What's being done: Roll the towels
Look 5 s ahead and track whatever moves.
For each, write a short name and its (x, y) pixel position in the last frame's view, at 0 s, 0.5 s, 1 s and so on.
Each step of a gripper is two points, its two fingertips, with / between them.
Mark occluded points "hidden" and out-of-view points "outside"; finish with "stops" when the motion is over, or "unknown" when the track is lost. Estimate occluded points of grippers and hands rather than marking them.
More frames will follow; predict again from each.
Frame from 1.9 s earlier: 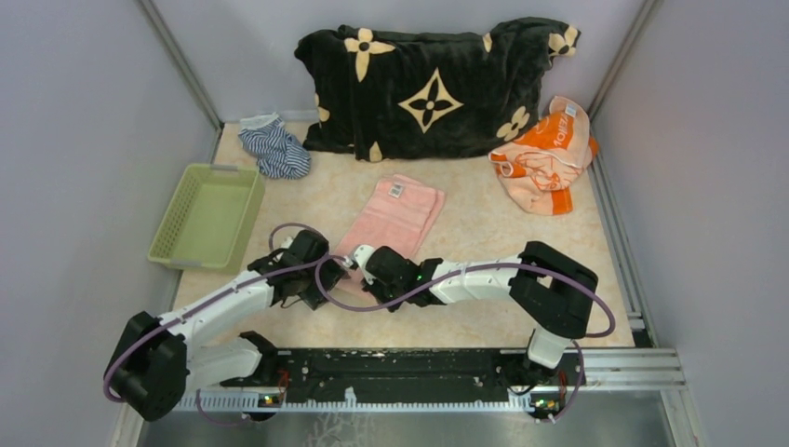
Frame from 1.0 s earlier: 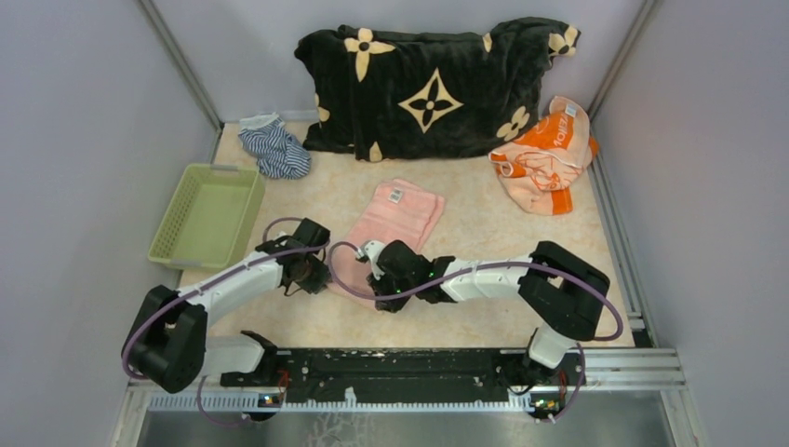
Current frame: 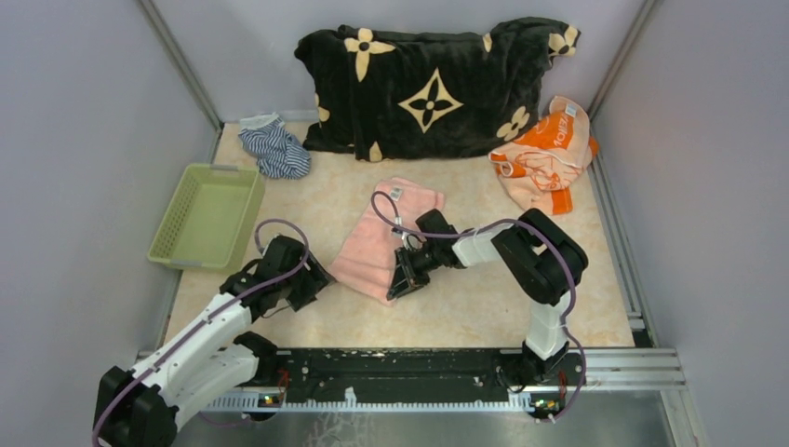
robot's left gripper: (316, 295)/(334, 279) (332, 286)/(347, 271) (334, 279)/(346, 265) (342, 263)/(342, 263) (341, 263)/(342, 263) (337, 266)/(337, 266) (324, 267)/(332, 259) (315, 276)/(331, 259) (328, 292)/(340, 277) (335, 280)/(346, 265) (339, 274)/(347, 262)
robot's right gripper: (388, 297)/(389, 297) (387, 294)/(388, 294) (389, 290)/(390, 290) (375, 292)/(384, 285) (367, 298)/(376, 284) (373, 296)/(374, 294) (368, 296)/(369, 296) (373, 294)/(374, 294) stops

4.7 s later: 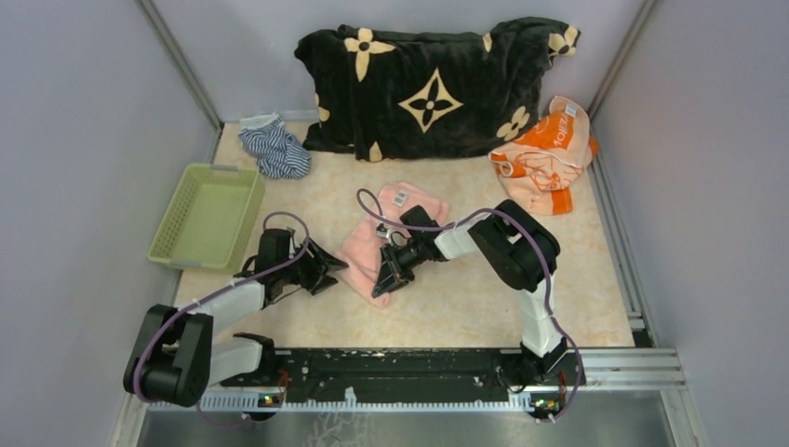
robot's left gripper: (337, 278)/(346, 264) (339, 274)/(344, 266) (338, 274)/(342, 268) (337, 275)/(342, 268) (335, 276)/(342, 266) (329, 275)/(340, 259) (320, 277)/(334, 258) (333, 283)/(347, 265) (337, 272)/(340, 269) (322, 274)/(339, 258) (338, 285)/(352, 268)
robot's right gripper: (375, 295)/(375, 296) (373, 291)/(379, 290) (367, 290)/(375, 278) (369, 298)/(376, 285) (370, 296)/(375, 284) (367, 293)/(368, 291) (369, 300)/(370, 300) (374, 298)/(375, 298) (375, 297)/(376, 297) (380, 290)/(381, 291) (381, 290)/(382, 290)

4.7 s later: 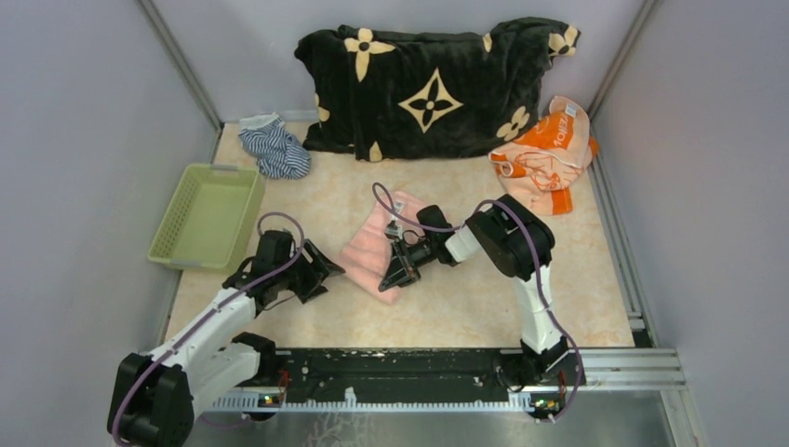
robot's left gripper: (328, 287)/(343, 270) (343, 282)/(354, 268) (347, 277)/(356, 264) (348, 277)/(357, 264) (348, 276)/(358, 262) (337, 274)/(352, 256) (337, 275)/(351, 257) (347, 273)/(358, 259) (352, 268)/(363, 257) stops
robot's right gripper: (381, 290)/(381, 290) (381, 289)/(383, 290) (390, 279)/(401, 274) (376, 290)/(386, 275) (384, 292)/(391, 278) (380, 284)/(381, 283) (378, 291)/(379, 291) (380, 291)/(383, 292) (378, 285)/(393, 273) (376, 299)/(387, 280) (386, 288)/(391, 279)

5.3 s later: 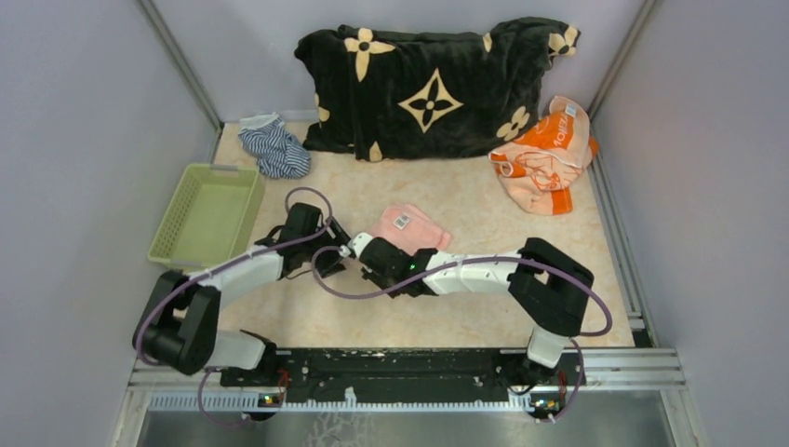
pink towel: (394, 252) (383, 263) (381, 265) (381, 265) (381, 265) (381, 264) (376, 266) (370, 271) stops
robot's left gripper: (345, 265)/(361, 249) (334, 273)/(351, 256) (340, 277)/(355, 261) (344, 275)/(355, 264) (345, 276)/(356, 264) (345, 275)/(357, 263) (335, 274)/(352, 257) (330, 282)/(348, 263) (338, 279)/(352, 264) stops
robot's right gripper: (386, 285)/(388, 282) (371, 290)/(373, 289) (373, 293)/(375, 293) (372, 289)/(386, 280) (360, 302)/(373, 282) (374, 294)/(383, 279) (375, 293)/(383, 281) (368, 291)/(374, 288) (373, 291)/(379, 290) (372, 295)/(383, 277) (374, 302)/(381, 282)

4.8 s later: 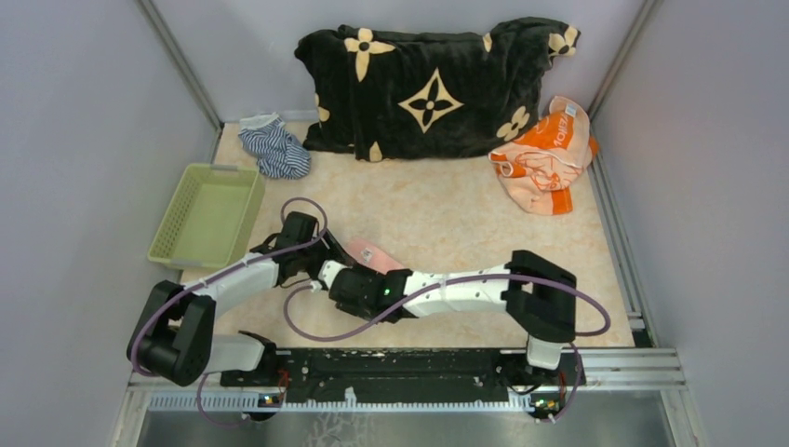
pink towel: (371, 274) (371, 273) (368, 271) (365, 270) (364, 269) (365, 267) (367, 265) (317, 224) (241, 185) (213, 208) (208, 233)
robot's left gripper: (340, 277)/(355, 263) (339, 276)/(357, 261) (324, 267)/(344, 248) (338, 289)/(352, 267) (350, 282)/(363, 262) (353, 280)/(366, 264) (363, 273)/(375, 259) (318, 234)/(327, 219) (226, 188)/(232, 170) (209, 213)/(214, 196) (209, 248)/(215, 231)
robot's right gripper: (370, 304)/(379, 284) (377, 296)/(382, 283) (373, 288)/(377, 283) (368, 288)/(371, 285) (367, 290)/(369, 289) (369, 289)/(372, 289) (373, 283)/(384, 282) (406, 260)/(428, 250) (418, 259)/(442, 248) stops

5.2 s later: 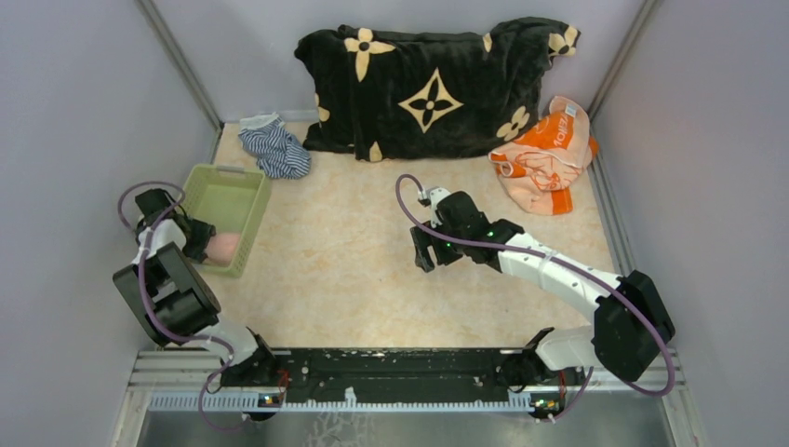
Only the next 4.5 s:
orange patterned towel: (546, 157) (546, 157) (546, 157) (546, 157) (546, 157) (538, 164) (482, 204) (398, 241) stops
robot's left gripper: (205, 254)/(212, 237) (200, 261)/(210, 239) (194, 269)/(207, 239) (188, 245)/(209, 215) (253, 224)/(287, 216) (283, 233)/(312, 231) (313, 235)/(335, 234) (320, 252)/(341, 249) (330, 278)/(353, 273) (335, 277)/(347, 275)
robot's right gripper: (418, 261)/(441, 249) (417, 262)/(440, 250) (416, 261)/(439, 248) (426, 251)/(453, 239) (473, 194)/(509, 194) (512, 188)/(526, 192) (405, 239)/(411, 239) (389, 225)/(406, 220) (401, 251)/(416, 245) (438, 234)/(439, 233)

